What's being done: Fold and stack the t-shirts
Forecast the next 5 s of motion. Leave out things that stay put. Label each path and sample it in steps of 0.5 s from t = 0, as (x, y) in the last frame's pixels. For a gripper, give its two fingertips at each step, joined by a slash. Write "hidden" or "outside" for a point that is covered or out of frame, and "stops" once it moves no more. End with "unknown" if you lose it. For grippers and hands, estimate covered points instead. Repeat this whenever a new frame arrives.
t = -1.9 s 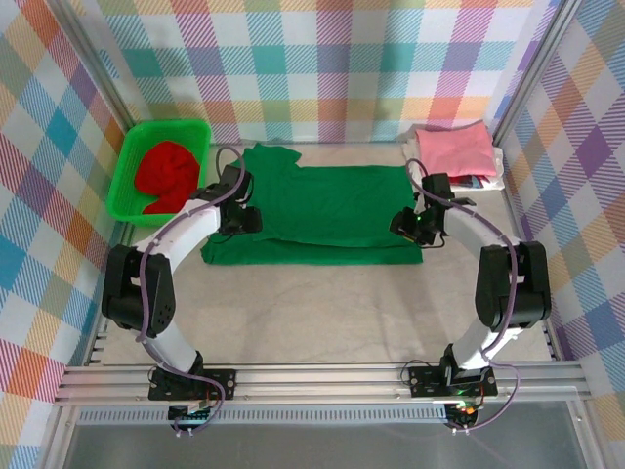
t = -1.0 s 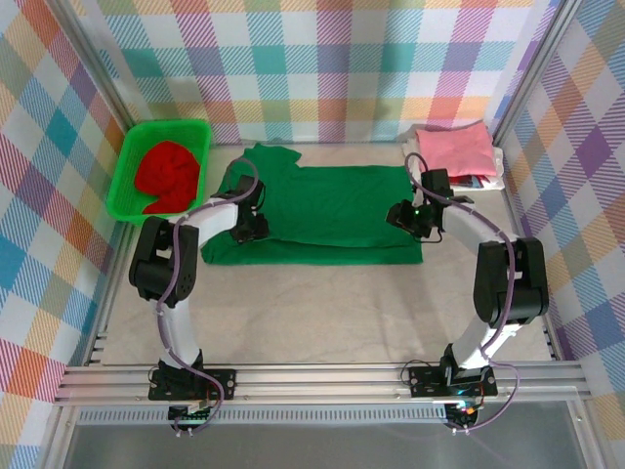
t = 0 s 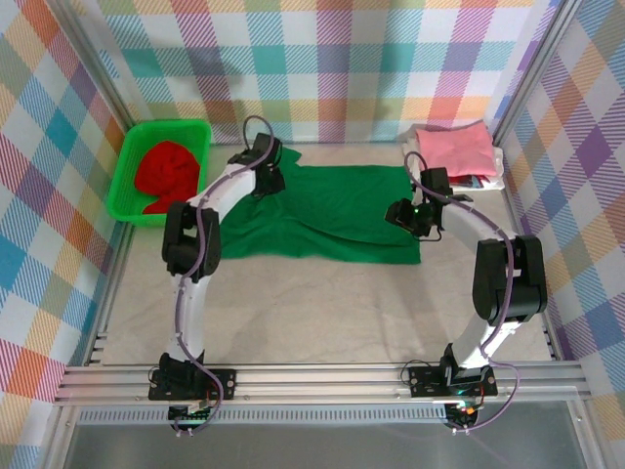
robot's left gripper: (268, 188)/(274, 187) (259, 193)/(275, 191) (212, 248)/(228, 243) (201, 246)/(217, 240) (201, 248)/(217, 242) (197, 233)/(213, 227) (199, 230)/(216, 224) (215, 241)/(230, 234) (204, 248)/(219, 241) (211, 233)/(229, 228) (227, 246)/(242, 240)
robot's right gripper: (389, 219)/(401, 225) (390, 222)/(403, 228) (399, 234)/(411, 242) (398, 232)/(406, 238) (403, 225)/(403, 225) (407, 202)/(410, 205) (412, 198)/(416, 202) (391, 224)/(391, 224) (406, 204)/(406, 204) (407, 198)/(409, 199) (392, 229)/(393, 230)

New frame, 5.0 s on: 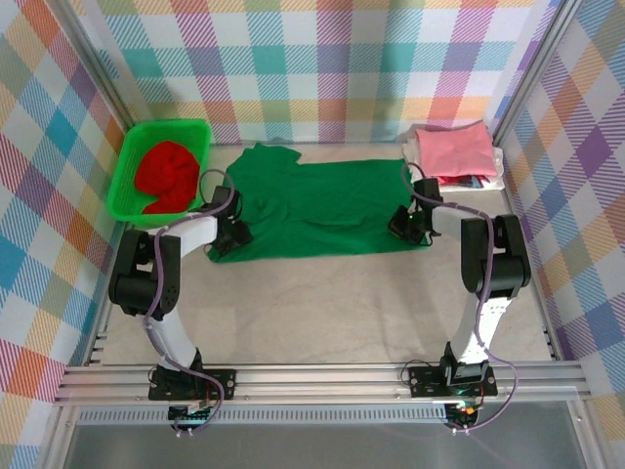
green t-shirt: (311, 204) (311, 229) (311, 233) (311, 233) (310, 230) (309, 227) (308, 229) (307, 234) (307, 244) stops
robot's left gripper: (229, 244)/(244, 238) (218, 271)/(233, 264) (222, 250)/(237, 243) (222, 258)/(238, 251) (222, 261)/(238, 254) (216, 259)/(232, 252) (220, 266)/(235, 258) (213, 281)/(227, 272) (210, 288)/(226, 278) (232, 145)/(252, 139) (233, 165)/(254, 159)
robot's right gripper: (391, 228)/(392, 229) (398, 258)/(399, 259) (351, 221)/(361, 220) (338, 256)/(350, 241) (345, 243)/(355, 228) (355, 232)/(370, 220) (374, 263)/(382, 264) (392, 272)/(394, 273) (400, 283)/(403, 286) (392, 169)/(402, 174) (388, 180)/(398, 184)

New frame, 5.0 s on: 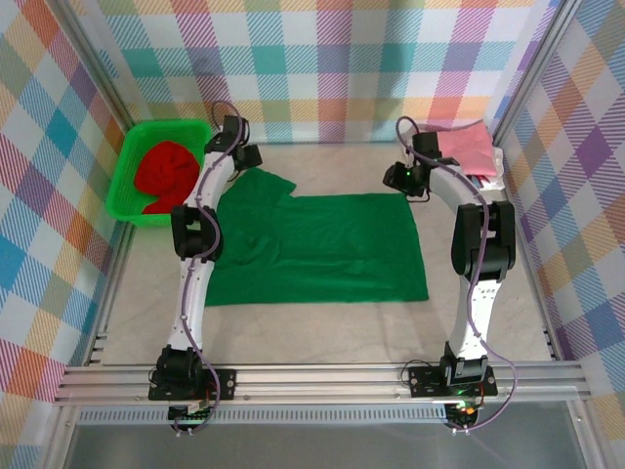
robot's left gripper: (233, 165)/(254, 159) (246, 165)/(260, 161) (255, 165)/(255, 165) (255, 152)/(255, 152) (253, 153)/(254, 153) (249, 155)/(249, 155) (240, 156)/(240, 156) (236, 128)/(236, 128) (230, 154)/(231, 154) (215, 186)/(216, 186) (201, 176)/(201, 176)
robot's right gripper: (388, 181)/(398, 185) (386, 174)/(396, 179) (388, 177)/(397, 182) (397, 181)/(408, 185) (395, 189)/(408, 193) (398, 192)/(410, 195) (404, 192)/(404, 192) (404, 175)/(404, 175) (406, 172)/(406, 172) (417, 184)/(417, 185) (416, 182)/(416, 182)

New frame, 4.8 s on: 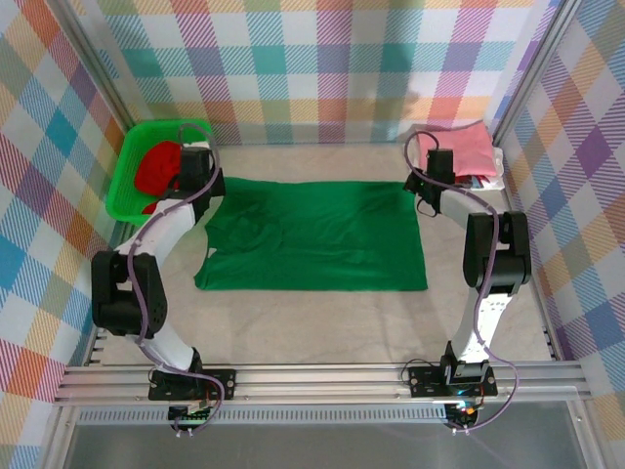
green t-shirt: (311, 235) (312, 239) (312, 244) (312, 250) stops
robot's left gripper: (206, 177)/(206, 177) (200, 189)/(200, 189) (202, 197)/(202, 197) (202, 211)/(203, 211) (204, 251)/(213, 248) (225, 207)/(244, 205) (247, 223)/(259, 223) (252, 217)/(255, 217) (248, 219)/(258, 220) (252, 227)/(253, 227) (238, 226)/(250, 226)
robot's right gripper: (417, 180)/(417, 180) (414, 187)/(414, 187) (417, 189)/(418, 189) (418, 202)/(418, 202) (418, 232)/(425, 236) (385, 206)/(394, 209) stops

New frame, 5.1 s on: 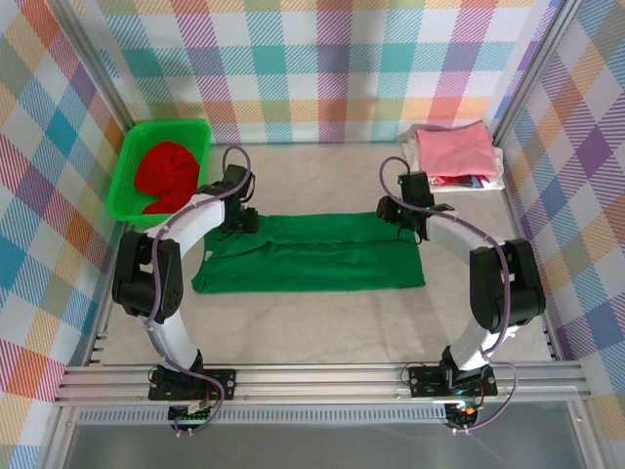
robot's left gripper: (236, 227)/(251, 227) (242, 236)/(256, 236) (244, 241)/(244, 241) (244, 255)/(248, 256) (251, 264)/(253, 264) (240, 256)/(249, 256) (239, 233)/(247, 231) (261, 254)/(266, 254) (218, 245)/(224, 243) (208, 243)/(212, 241) (215, 270)/(225, 266)
robot's right gripper: (382, 208)/(394, 211) (382, 207)/(393, 210) (382, 206)/(394, 209) (381, 206)/(393, 209) (381, 207)/(394, 210) (381, 208)/(395, 212) (357, 202)/(358, 202) (363, 213)/(367, 214) (380, 224)/(383, 225) (390, 224)/(393, 225) (390, 224)/(393, 226)

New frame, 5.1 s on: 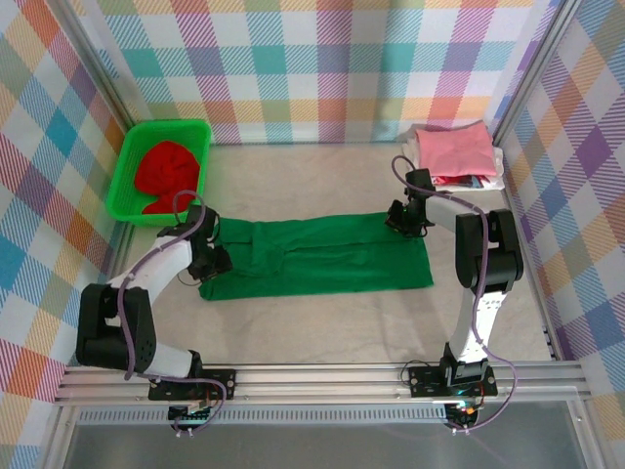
robot's left gripper: (215, 274)/(225, 270) (222, 273)/(231, 269) (220, 263)/(229, 259) (219, 265)/(230, 260) (223, 265)/(226, 264) (220, 259)/(221, 259) (223, 270)/(224, 270) (220, 284)/(231, 278) (226, 237)/(236, 231) (233, 235)/(241, 231) (272, 176)/(278, 173)
robot's right gripper: (390, 224)/(393, 226) (390, 224)/(393, 226) (389, 224)/(393, 226) (389, 224)/(393, 226) (389, 224)/(393, 226) (389, 224)/(393, 226) (388, 224)/(393, 226) (388, 223)/(393, 226) (389, 214)/(397, 217) (390, 226)/(397, 228) (361, 275)/(369, 275)

